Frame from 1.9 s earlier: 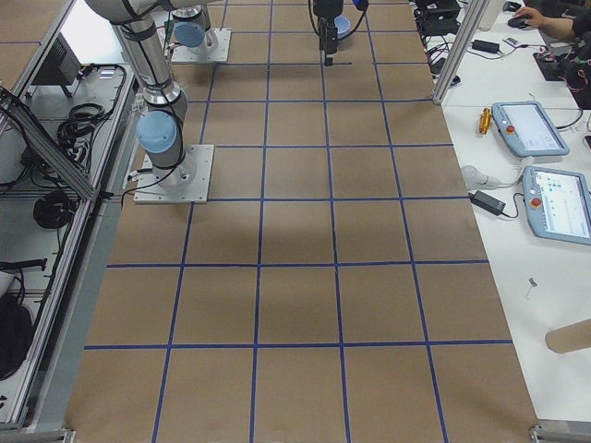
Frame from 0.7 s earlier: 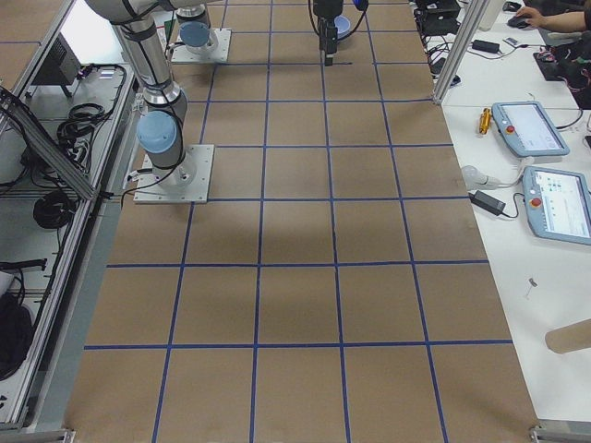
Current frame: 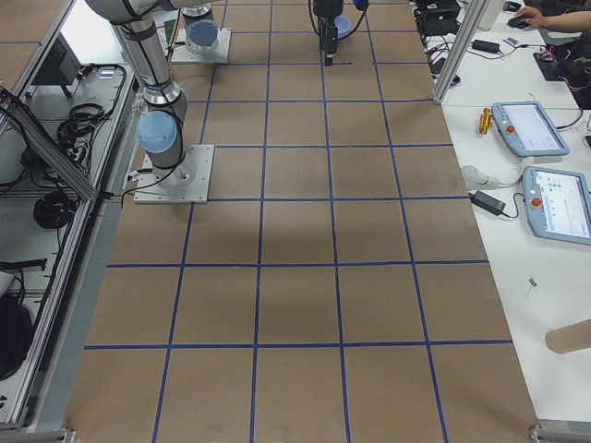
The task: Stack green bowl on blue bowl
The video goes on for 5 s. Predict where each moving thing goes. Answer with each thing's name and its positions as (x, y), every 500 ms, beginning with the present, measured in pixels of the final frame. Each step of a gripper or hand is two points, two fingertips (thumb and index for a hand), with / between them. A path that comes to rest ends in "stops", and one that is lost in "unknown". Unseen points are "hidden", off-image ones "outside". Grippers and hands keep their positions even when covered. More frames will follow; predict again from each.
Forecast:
human hand: (525, 22)/(514, 15) (537, 36)/(528, 31) (549, 51)/(542, 46) (557, 59)/(550, 55) (558, 60)/(552, 55) stops

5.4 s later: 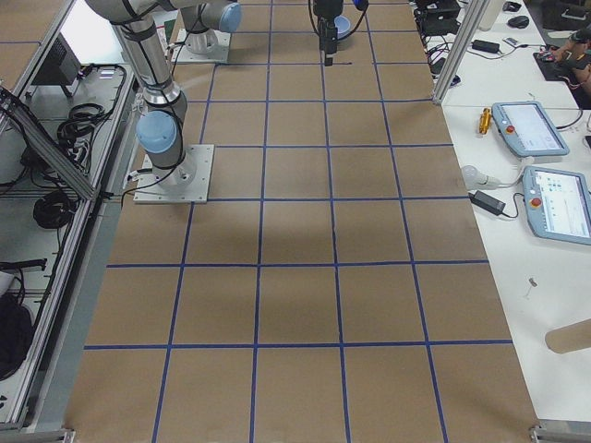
green bowl: hidden hidden hidden hidden hidden hidden hidden (346, 6) (345, 7) (343, 13) (342, 19)
robot's left gripper: outside outside outside outside outside outside outside (318, 4)/(317, 5) (319, 10)/(318, 10) (316, 15)/(315, 15) (317, 18)/(313, 18)

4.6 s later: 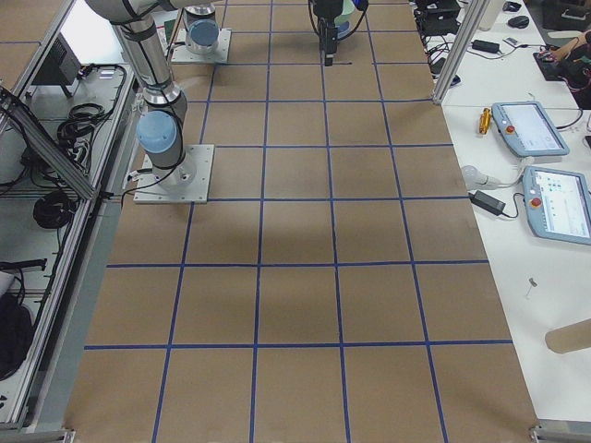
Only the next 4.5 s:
human hand: (556, 61)/(549, 55) (556, 61)/(549, 55) (556, 61)/(549, 55) (555, 61)/(548, 56) (554, 61)/(546, 56) (552, 60)/(544, 56) (550, 60)/(542, 56) (551, 56)/(543, 52) (552, 52)/(545, 47) (553, 48)/(546, 43)
robot's left gripper: (315, 15)/(315, 16) (318, 18)/(314, 19) (326, 11)/(309, 15) outside/(314, 6) outside outside outside outside outside outside

